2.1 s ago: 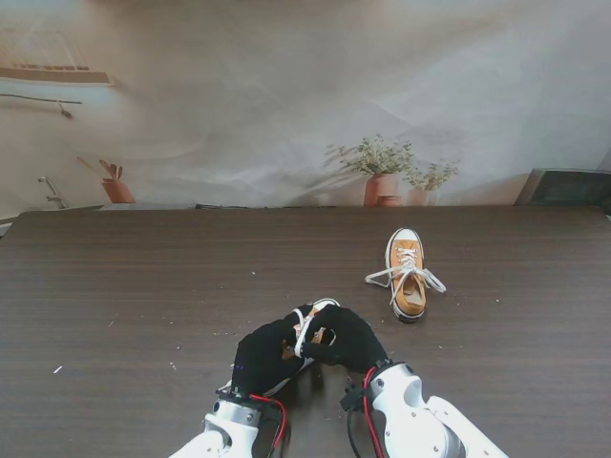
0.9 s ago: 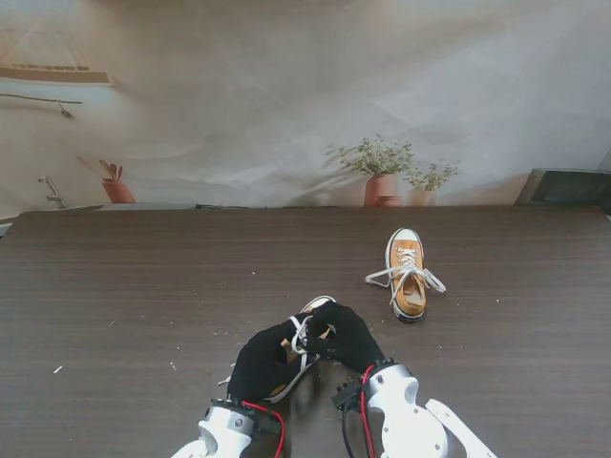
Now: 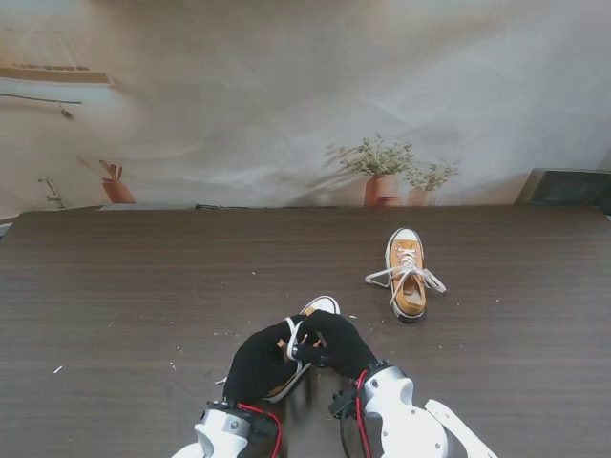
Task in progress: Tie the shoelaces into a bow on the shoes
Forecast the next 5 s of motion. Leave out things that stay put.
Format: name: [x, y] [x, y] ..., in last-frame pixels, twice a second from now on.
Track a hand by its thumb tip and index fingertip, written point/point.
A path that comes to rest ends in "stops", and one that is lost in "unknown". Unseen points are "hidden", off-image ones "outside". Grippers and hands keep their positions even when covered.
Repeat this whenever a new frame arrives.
left black-gloved robot hand: [299, 360]/[304, 319] [299, 363]/[304, 321] [301, 360]/[305, 321] [299, 358]/[305, 323] [299, 358]/[305, 328] [300, 359]/[298, 341] [298, 358]/[292, 348] [296, 359]/[293, 346] [295, 361]/[294, 347] [295, 360]/[292, 350] [289, 357]/[287, 347]
right black-gloved robot hand: [294, 352]/[299, 338] [294, 355]/[301, 341] [299, 349]/[306, 335] [301, 355]/[306, 341] [304, 362]/[308, 347] [306, 368]/[308, 351] [306, 370]/[305, 351] [304, 370]/[303, 351] stops

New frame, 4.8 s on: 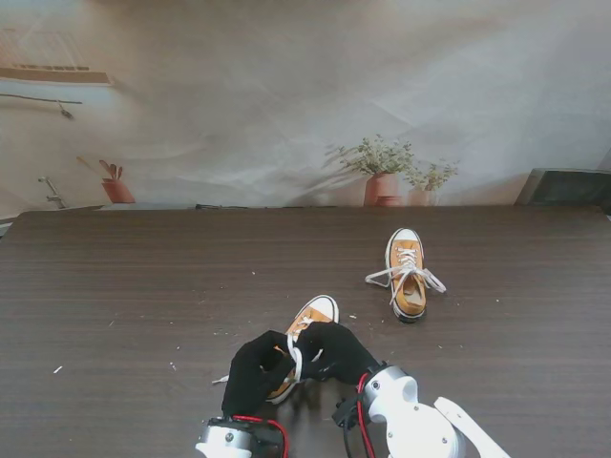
left black-gloved robot hand: [293, 359]/[290, 349] [283, 355]/[281, 344] [271, 350]/[271, 340] [258, 342]/[259, 334] [251, 335]/[252, 327] [247, 334]/[246, 327] [259, 341]/[260, 320] [264, 344]/[268, 323] [263, 344]/[269, 330] [263, 344]/[269, 337] [250, 343]/[255, 335]
right black-gloved robot hand: [301, 372]/[299, 351] [301, 372]/[298, 355] [298, 365]/[299, 351] [298, 360]/[302, 348] [307, 354]/[312, 343] [323, 356]/[327, 346] [329, 358]/[332, 348] [327, 359]/[330, 349] [326, 359]/[329, 350] [325, 360]/[327, 351] [337, 363]/[339, 354]

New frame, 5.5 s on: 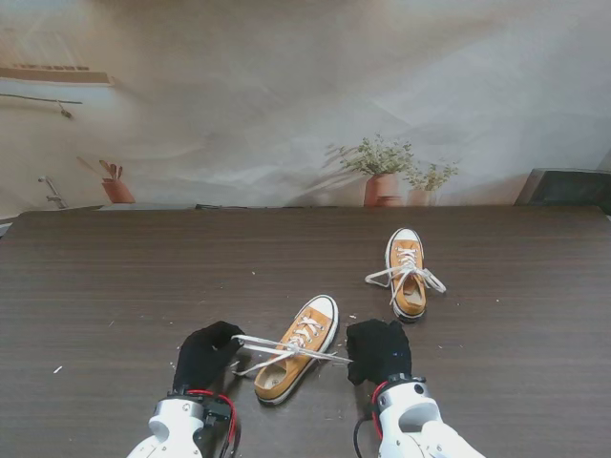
orange canvas sneaker: [296, 350] [296, 350] [296, 350] [296, 350] [296, 350] [296, 350] [296, 350] [296, 350] [297, 350] [304, 344] [309, 326]
white shoelace: [291, 348] [289, 349] [286, 349] [283, 351] [283, 354] [284, 355] [286, 355] [288, 355] [292, 354] [301, 346] [309, 324]
left black-gloved robot hand: [239, 342]/[243, 334] [228, 339]/[231, 331] [217, 336]/[218, 328] [219, 336]/[209, 304] [209, 330]/[190, 284] [228, 348]/[223, 299] [257, 372]/[270, 320] [268, 376]/[287, 329] [278, 372]/[303, 331] [292, 358]/[317, 323] [301, 335]/[320, 305]
right black-gloved robot hand: [349, 365]/[350, 356] [351, 370]/[352, 359] [353, 374]/[353, 362] [342, 371]/[350, 329] [335, 366]/[349, 315] [332, 366]/[347, 316] [329, 367]/[343, 318] [328, 367]/[342, 319] [324, 370]/[338, 325] stops

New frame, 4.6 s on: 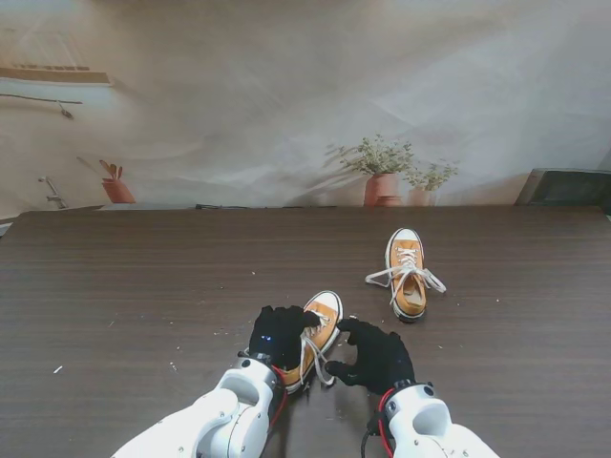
orange canvas sneaker: [306, 342] [310, 321] [317, 274] [310, 260] [314, 263] [316, 265] stops
white shoelace: [305, 342] [310, 318] [317, 274] [311, 264] [313, 263] [314, 266] stops
left black-gloved robot hand: [295, 353]/[319, 321] [304, 329]/[320, 300] [313, 283]/[327, 254] [309, 270]/[319, 239] [314, 273]/[321, 240] [323, 275]/[319, 236] [333, 276]/[318, 231] [291, 318]/[282, 267] [239, 370]/[239, 317] [224, 393]/[224, 344] [239, 385]/[237, 338]
right black-gloved robot hand: [326, 366]/[337, 325] [324, 366]/[336, 324] [323, 367]/[333, 326] [324, 367]/[335, 327] [324, 368]/[335, 327] [325, 368]/[336, 326] [326, 368]/[338, 325] [334, 364]/[344, 320] [342, 368]/[347, 323] [345, 386]/[341, 343] [359, 395]/[354, 349]

